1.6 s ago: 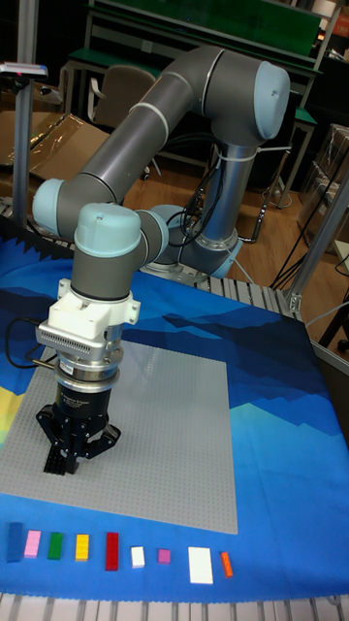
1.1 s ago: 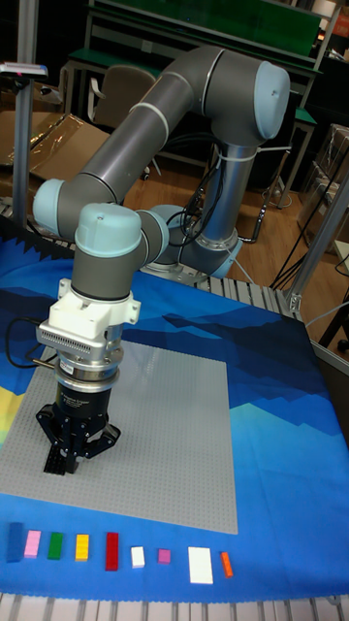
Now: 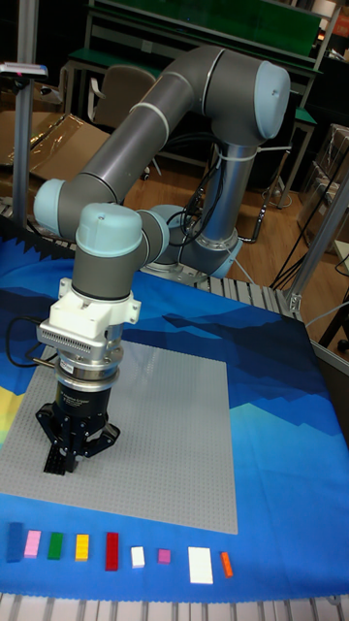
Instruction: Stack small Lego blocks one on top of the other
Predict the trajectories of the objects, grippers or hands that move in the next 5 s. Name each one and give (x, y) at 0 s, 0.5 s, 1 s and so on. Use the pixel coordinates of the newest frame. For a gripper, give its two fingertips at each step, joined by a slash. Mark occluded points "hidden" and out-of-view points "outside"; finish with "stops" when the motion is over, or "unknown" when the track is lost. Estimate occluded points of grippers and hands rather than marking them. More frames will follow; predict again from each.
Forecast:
black two-finger gripper: (68, 469)/(73, 470) (67, 469)/(72, 470) (67, 469)/(72, 470) (66, 468)/(71, 469) (62, 465)/(67, 466) (58, 463)/(63, 464) (55, 461)/(60, 462) (54, 463)/(59, 464) (54, 464)/(58, 465) (55, 463)/(60, 464) (57, 454)/(62, 455)

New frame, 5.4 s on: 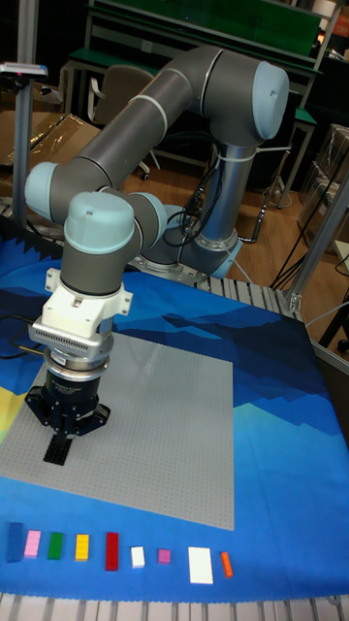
black two-finger gripper: (58, 446)/(63, 447) (58, 448)/(63, 449) (58, 449)/(63, 450) (58, 451)/(63, 452) (57, 452)/(62, 453) (37, 430)/(42, 431) (26, 417)/(31, 418) outside outside outside outside

